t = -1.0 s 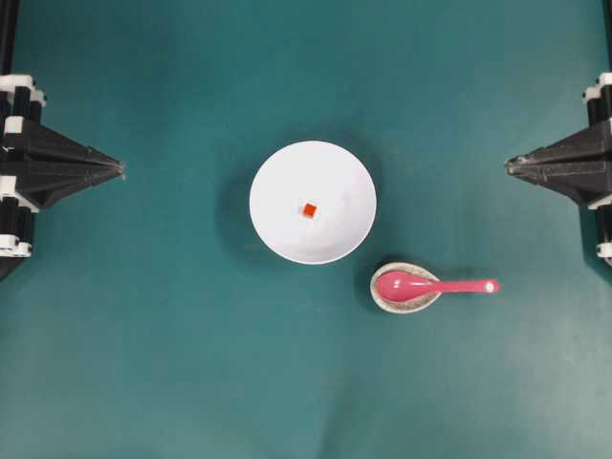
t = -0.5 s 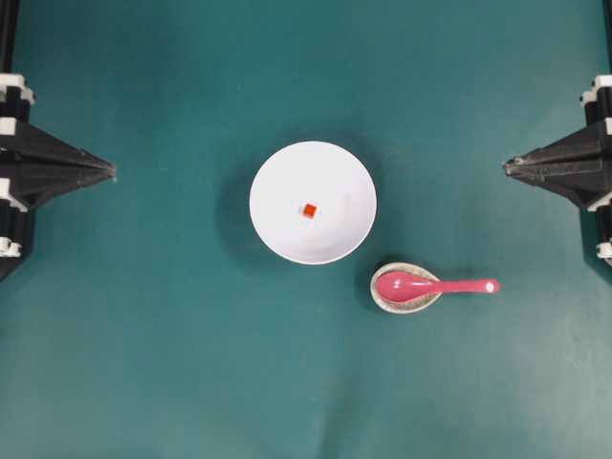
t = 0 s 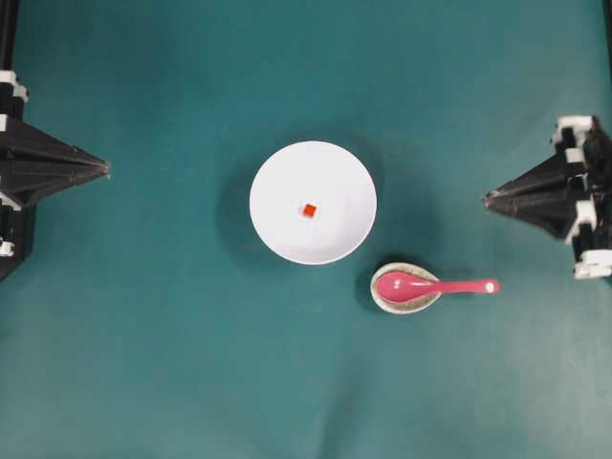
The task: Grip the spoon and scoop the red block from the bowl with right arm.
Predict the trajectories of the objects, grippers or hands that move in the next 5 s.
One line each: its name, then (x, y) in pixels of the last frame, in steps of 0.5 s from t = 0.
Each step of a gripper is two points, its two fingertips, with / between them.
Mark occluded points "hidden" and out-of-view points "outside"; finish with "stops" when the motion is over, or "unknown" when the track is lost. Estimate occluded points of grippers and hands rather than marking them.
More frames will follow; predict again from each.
pink spoon: (428, 286) (428, 286) (428, 286) (428, 286) (428, 286) (427, 285) (425, 282) (387, 245) (355, 205) (351, 206) (347, 200)
robot's right gripper: (496, 226)/(490, 189) (483, 287)/(475, 245) (482, 307)/(477, 266) (474, 309)/(471, 269) (471, 309)/(468, 269) (471, 308)/(467, 267) (467, 303)/(464, 270) (434, 269)/(434, 235) (403, 212)/(408, 181) (376, 209)/(382, 179) (380, 213)/(386, 182)

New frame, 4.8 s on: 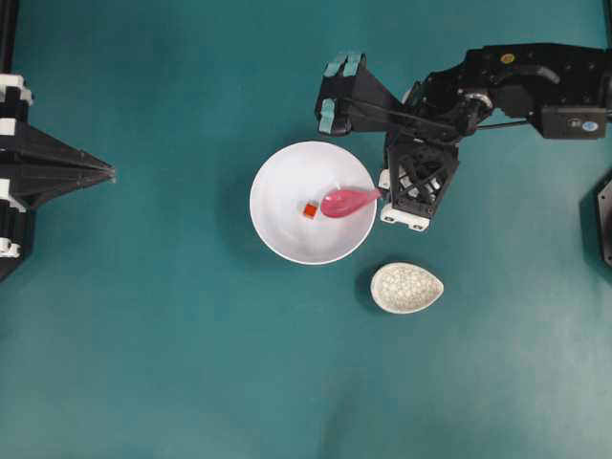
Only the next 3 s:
pink spoon: (352, 200) (338, 201) (323, 203) (307, 204) (304, 204) (323, 190) (335, 173)
red block: (310, 210) (299, 211) (284, 214) (275, 209) (277, 204) (295, 189) (309, 169)
robot's right gripper: (380, 211)/(387, 180) (369, 212)/(374, 182) (349, 217)/(355, 187) (335, 224)/(340, 193) (328, 221)/(333, 189) (362, 216)/(368, 184) (386, 187)/(390, 151)

